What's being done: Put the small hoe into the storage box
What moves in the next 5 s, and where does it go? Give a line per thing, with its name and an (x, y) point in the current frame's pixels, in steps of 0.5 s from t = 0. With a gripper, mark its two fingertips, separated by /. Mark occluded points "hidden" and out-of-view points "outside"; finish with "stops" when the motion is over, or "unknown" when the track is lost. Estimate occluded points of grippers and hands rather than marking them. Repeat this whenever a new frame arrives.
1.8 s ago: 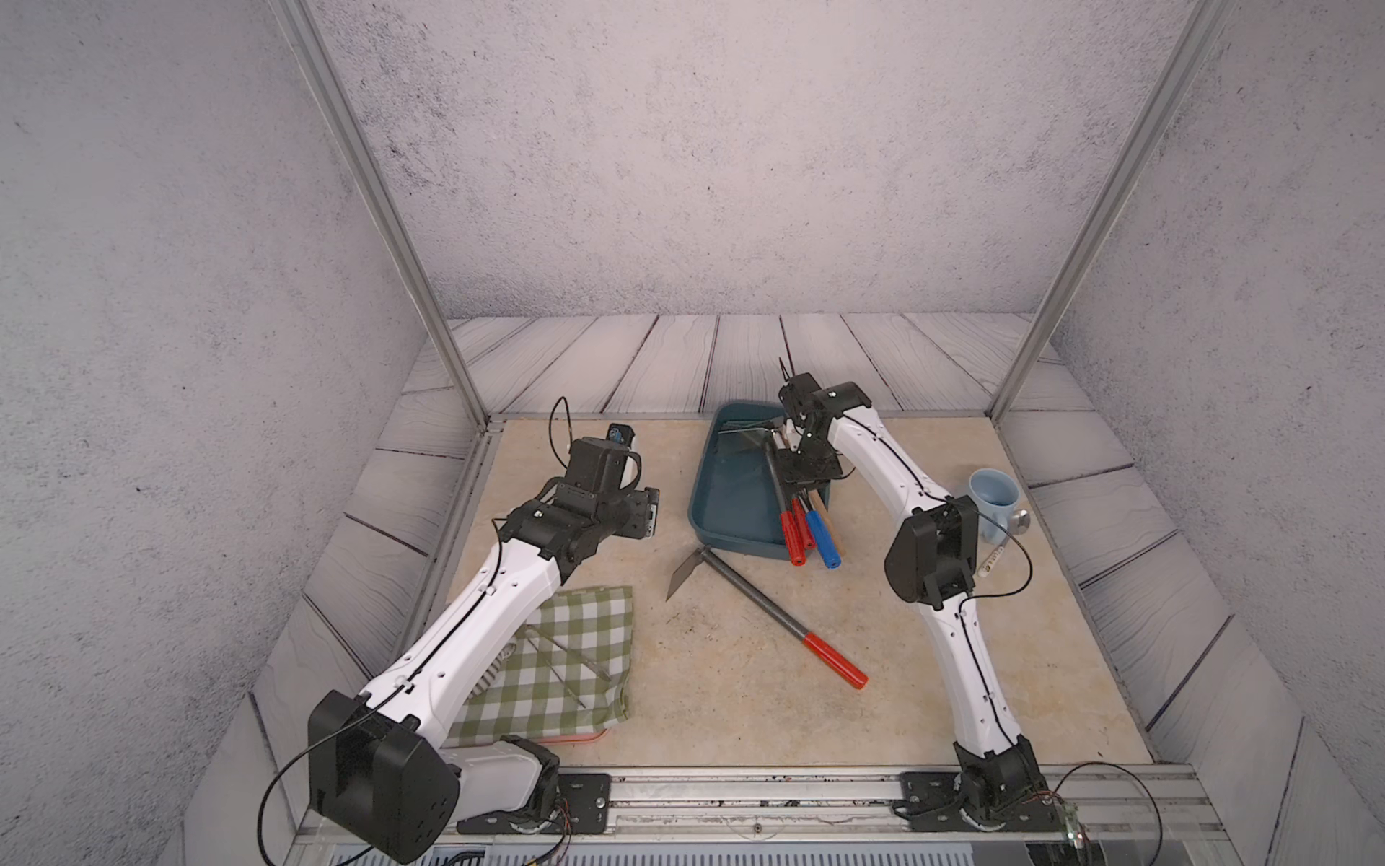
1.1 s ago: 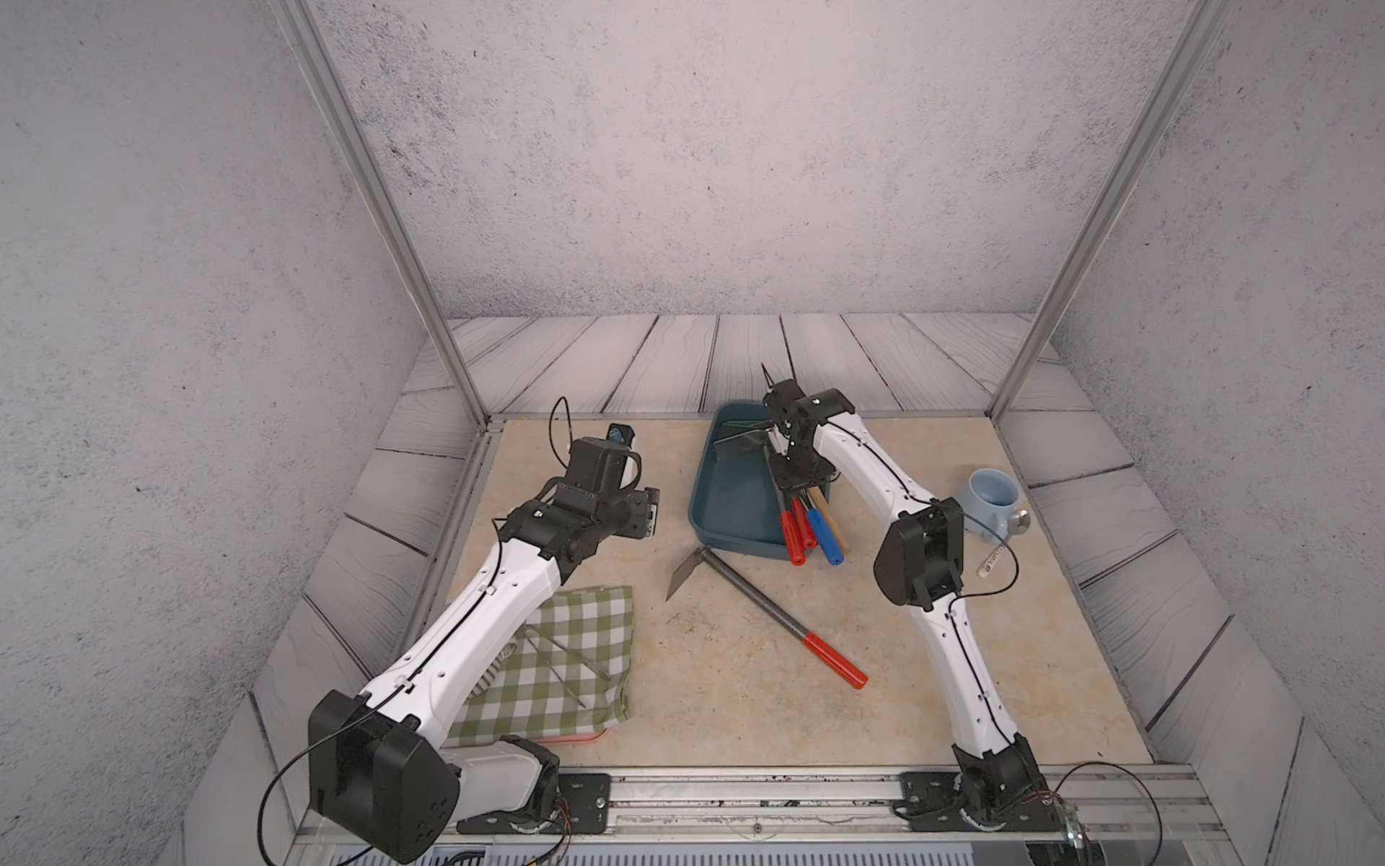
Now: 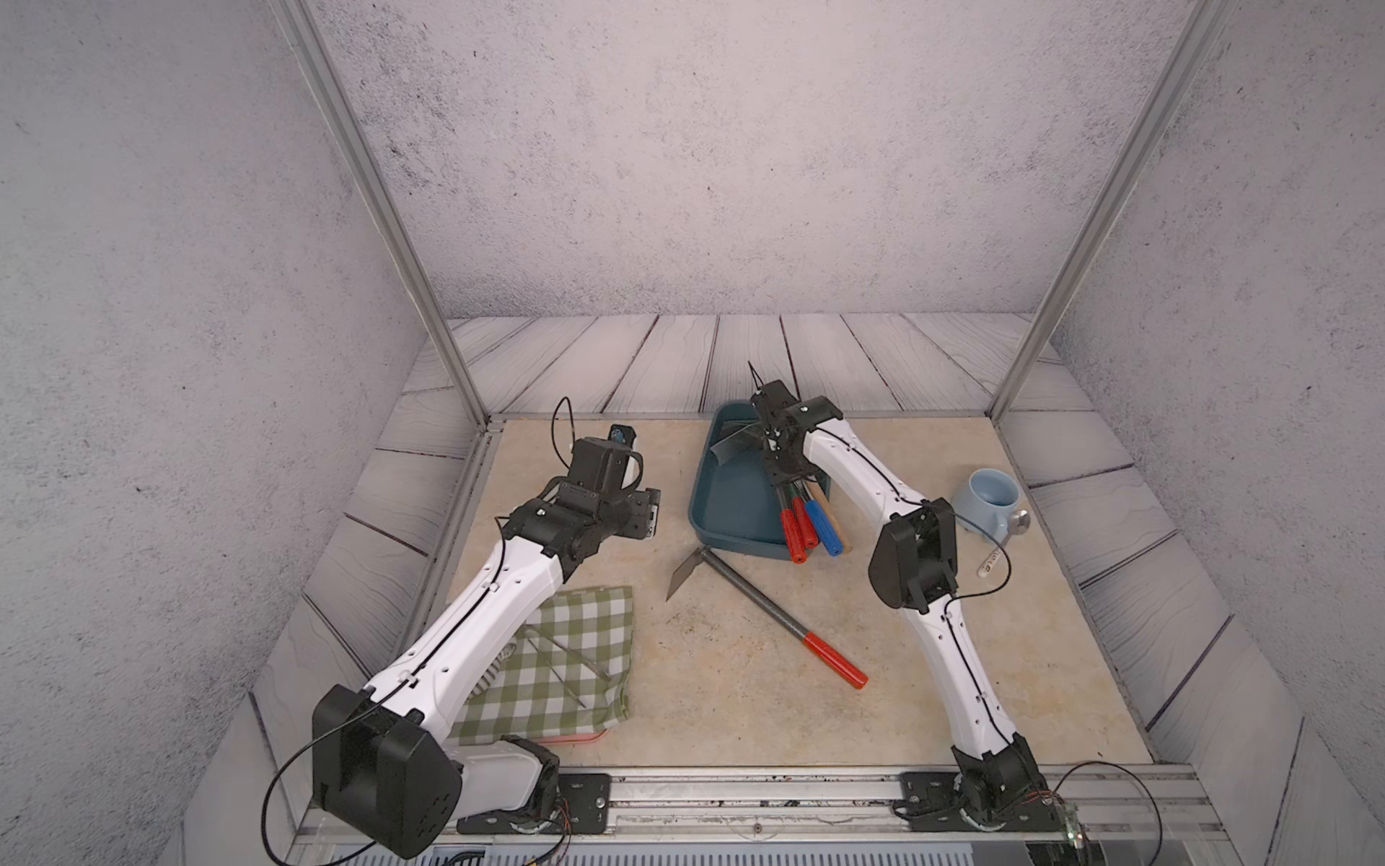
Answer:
robot's right gripper: (779, 478)/(800, 470) (776, 464)/(805, 455) (777, 481)/(811, 469) (784, 519)/(816, 508) (785, 580)/(814, 565) (781, 604)/(807, 588) (772, 623)/(795, 607) (763, 620)/(785, 606) (763, 620)/(780, 609) stops

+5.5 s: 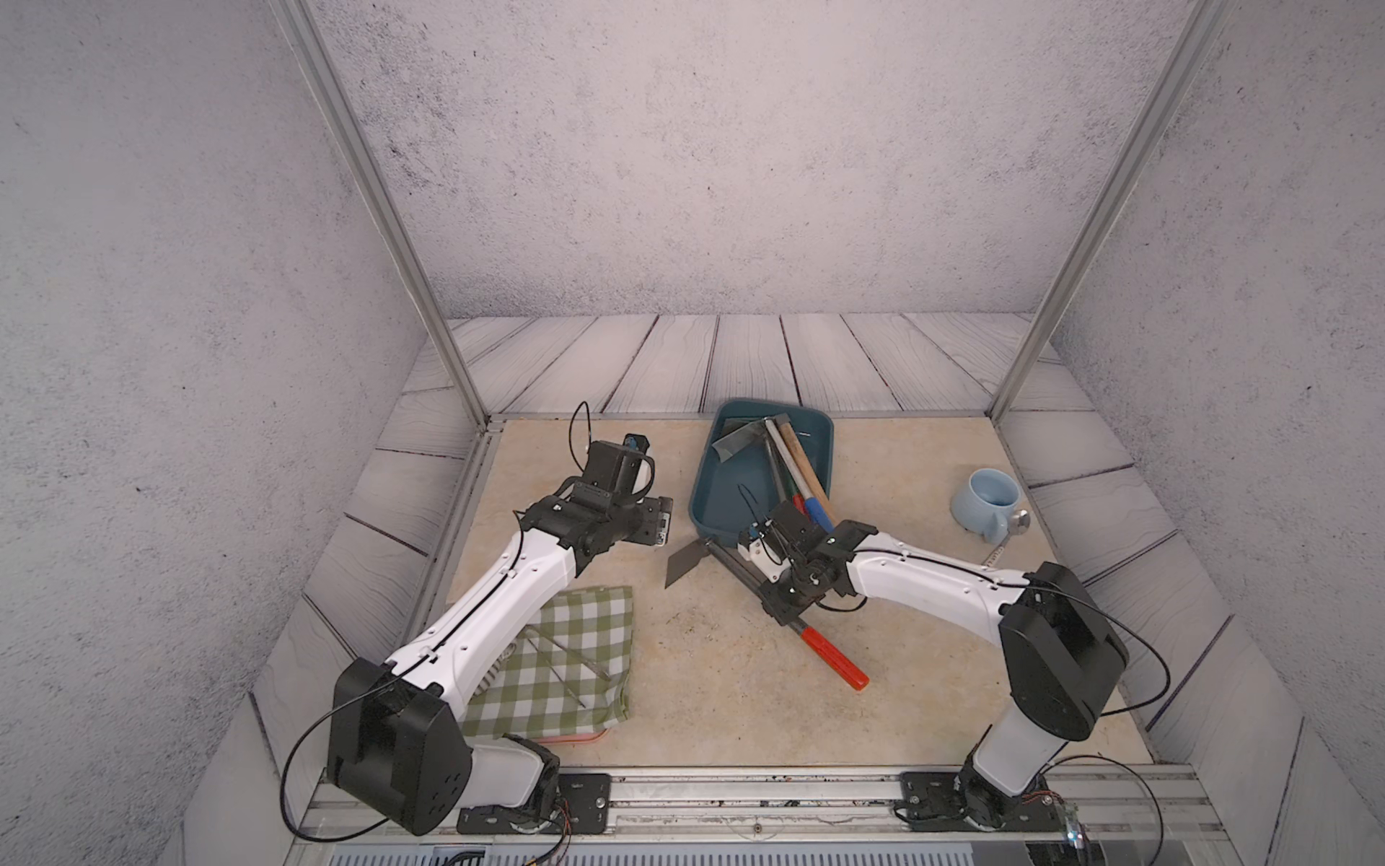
small hoe with grey shaft and red grip: (770, 604) (772, 600) (777, 598) (777, 593) (773, 589) (770, 583) stops
robot's left gripper: (626, 509)/(668, 515) (625, 509)/(668, 516) (625, 509)/(667, 516) (625, 509)/(667, 516) (633, 516)/(677, 518) (648, 529)/(689, 517) (659, 556)/(696, 535) (676, 575)/(704, 543) (699, 566)/(717, 528) (711, 563)/(725, 525) (720, 544)/(729, 516)
robot's right gripper: (767, 609)/(776, 602) (769, 604)/(778, 597) (772, 599)/(782, 591) (771, 594)/(780, 586) (768, 591)/(777, 583) (767, 583)/(776, 575) (763, 576)/(772, 568) (763, 584)/(772, 577) (757, 576)/(767, 568) stops

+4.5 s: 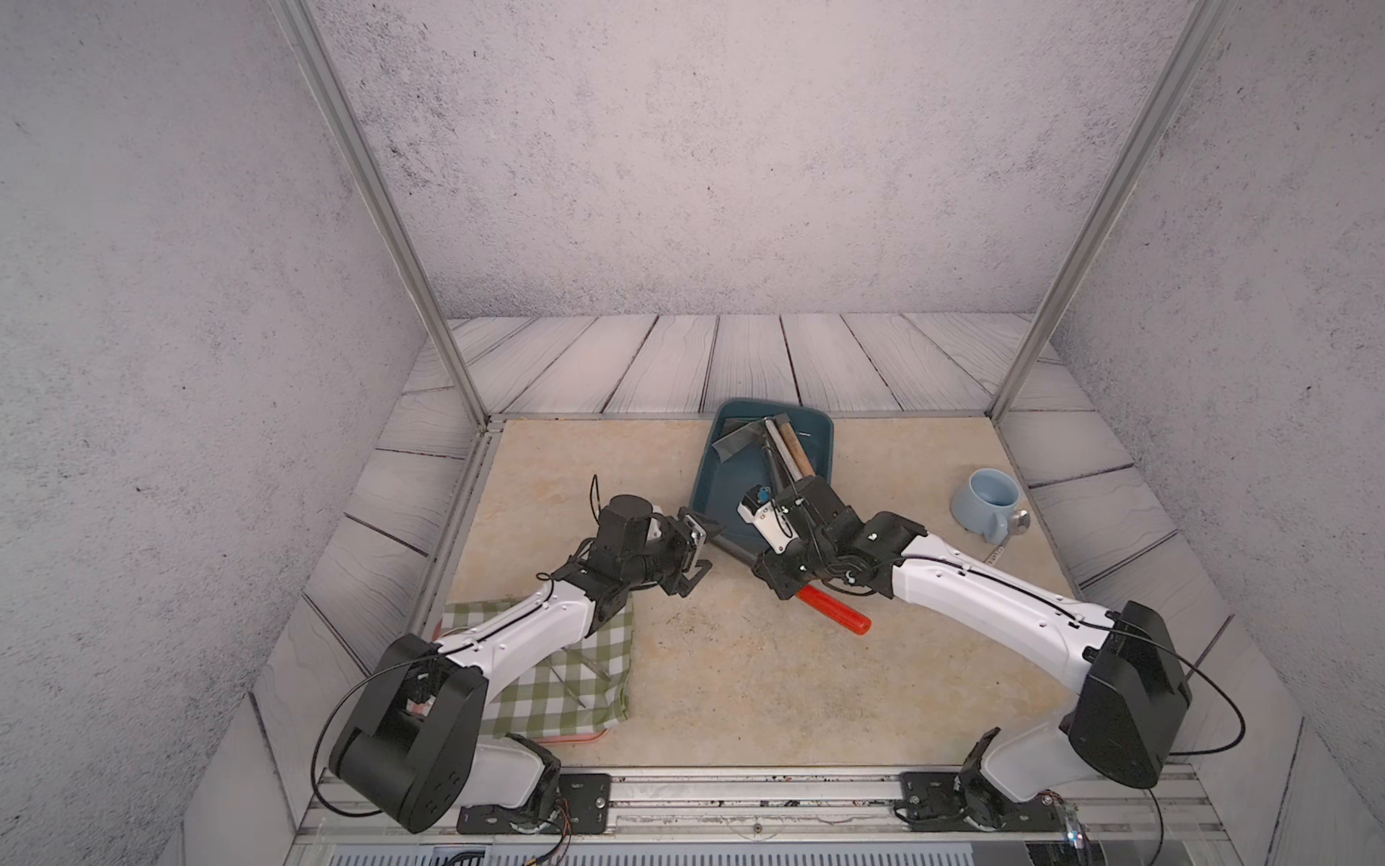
small hoe with grey shaft and red grip: (766, 574) (773, 574) (770, 571) (768, 570) (768, 572) (766, 572) (763, 572) (762, 570) (761, 563) (763, 549) (774, 524)
robot's left gripper: (711, 563)/(725, 525) (720, 544)/(729, 516) (725, 542)/(735, 511) (726, 537)/(732, 521) (730, 527)/(733, 516) (732, 529)/(736, 518) (732, 520)/(738, 510) (727, 516)/(734, 507) (720, 513)/(728, 504) (712, 507)/(733, 488) (668, 497)/(690, 478)
robot's right gripper: (754, 570)/(764, 562) (757, 568)/(767, 561) (752, 565)/(762, 558) (750, 560)/(760, 553) (752, 559)/(761, 553) (739, 560)/(759, 545) (738, 562)/(759, 545) (745, 569)/(759, 558) (742, 563)/(752, 556) (755, 554)/(765, 549) (769, 519)/(780, 515)

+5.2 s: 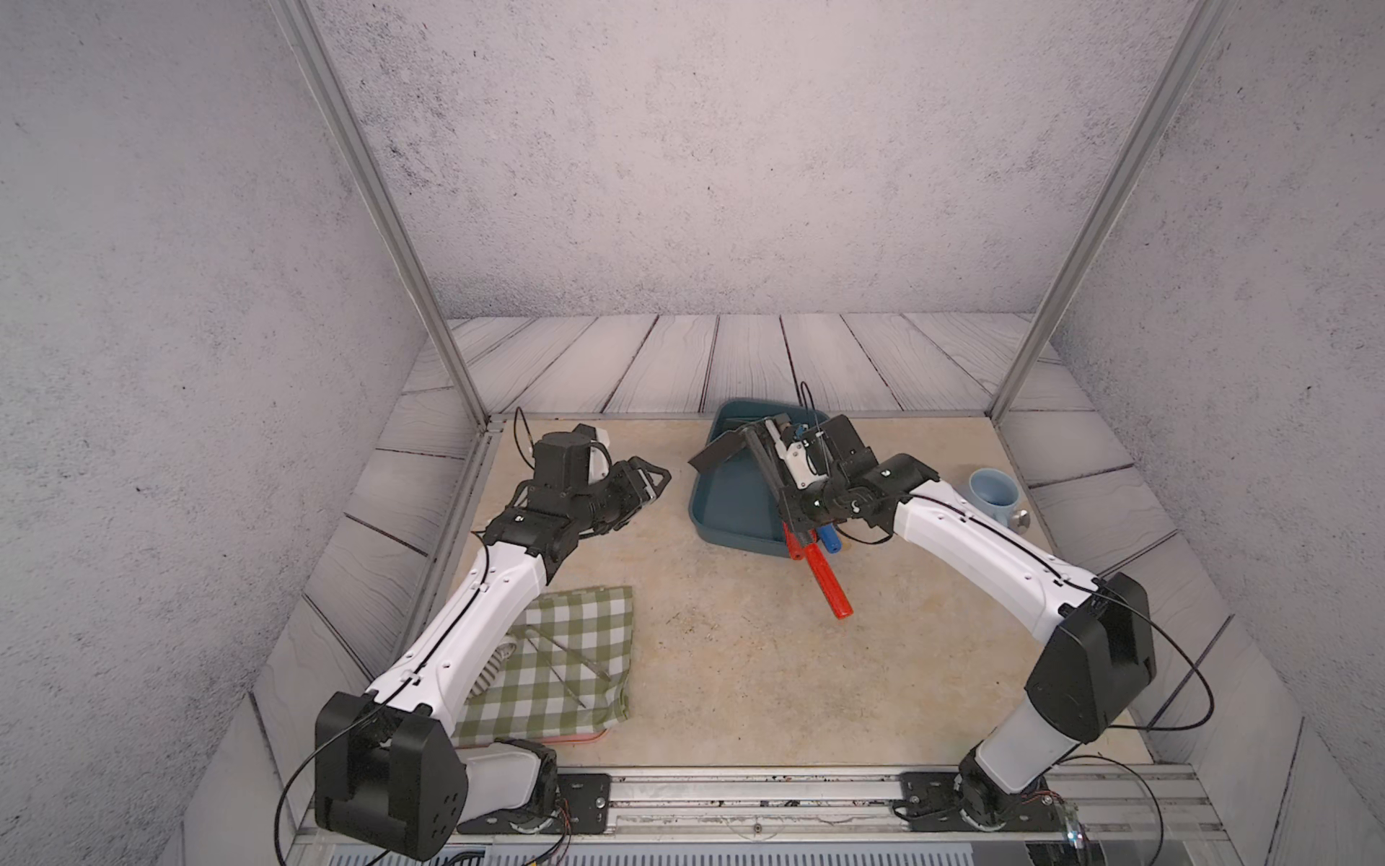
small hoe with grey shaft and red grip: (779, 513) (775, 494) (775, 485) stops
robot's left gripper: (647, 493)/(669, 475) (605, 500)/(630, 486) (590, 499)/(614, 484) (591, 499)/(614, 483) (592, 500)/(614, 484) (592, 500)/(614, 484) (592, 500)/(613, 484) (593, 501)/(614, 485) (593, 501)/(614, 485) (592, 506)/(617, 487) (582, 511)/(625, 488)
robot's right gripper: (776, 512)/(787, 509) (772, 490)/(783, 489) (773, 482)/(784, 482) (775, 483)/(785, 483) (776, 478)/(786, 478) (776, 480)/(786, 480) (777, 480)/(787, 480) (773, 477)/(793, 476) (777, 459)/(802, 458) (783, 458)/(830, 453) (813, 472)/(865, 462)

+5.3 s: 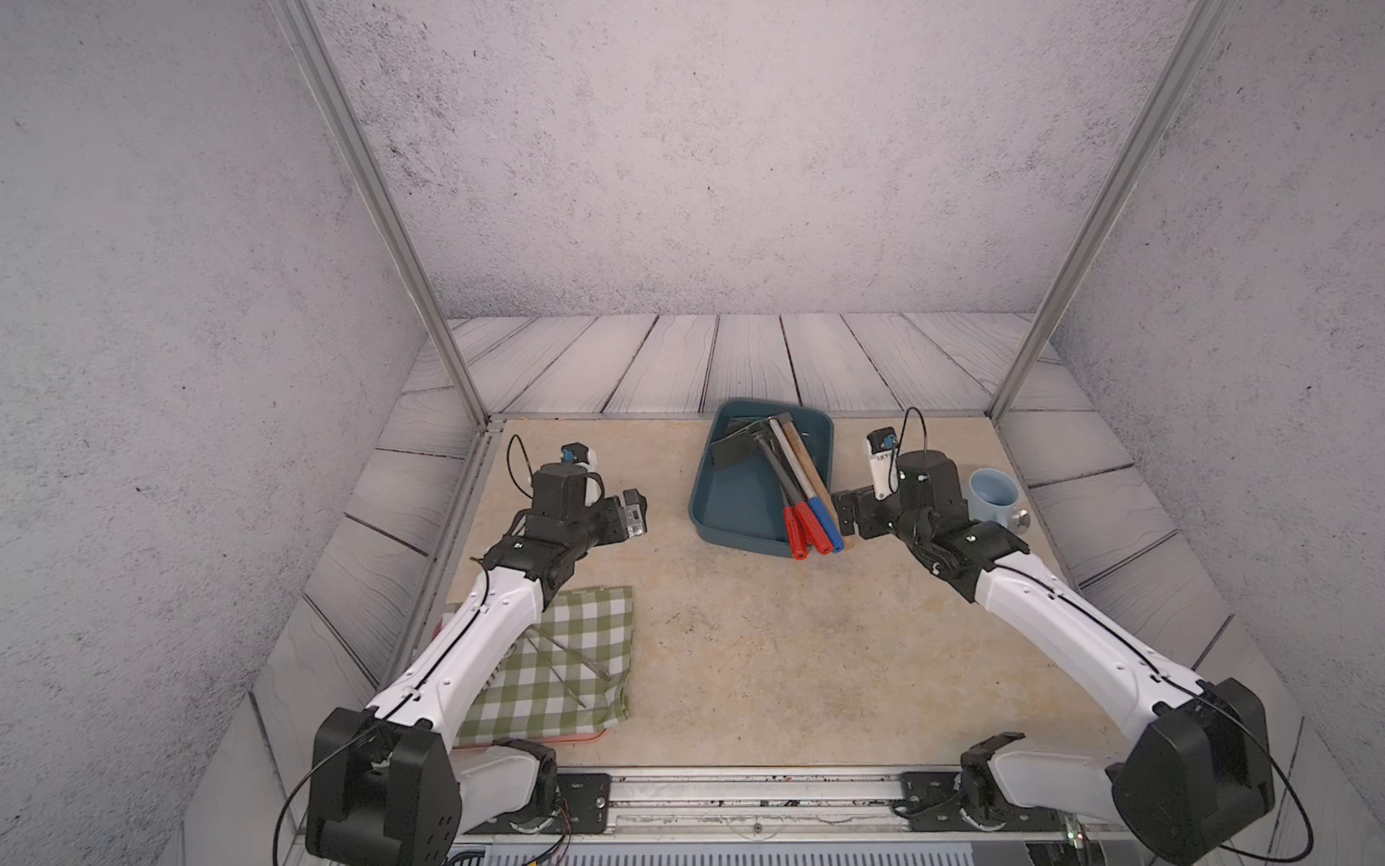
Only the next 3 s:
robot's left gripper: (591, 512)/(643, 502) (564, 517)/(622, 528) (545, 521)/(600, 528) (541, 524)/(595, 528) (535, 529)/(589, 529) (526, 523)/(579, 519) (527, 524)/(580, 521)
robot's right gripper: (836, 496)/(890, 483) (873, 515)/(934, 506) (901, 529)/(964, 528) (912, 535)/(971, 538) (911, 527)/(968, 533) stops

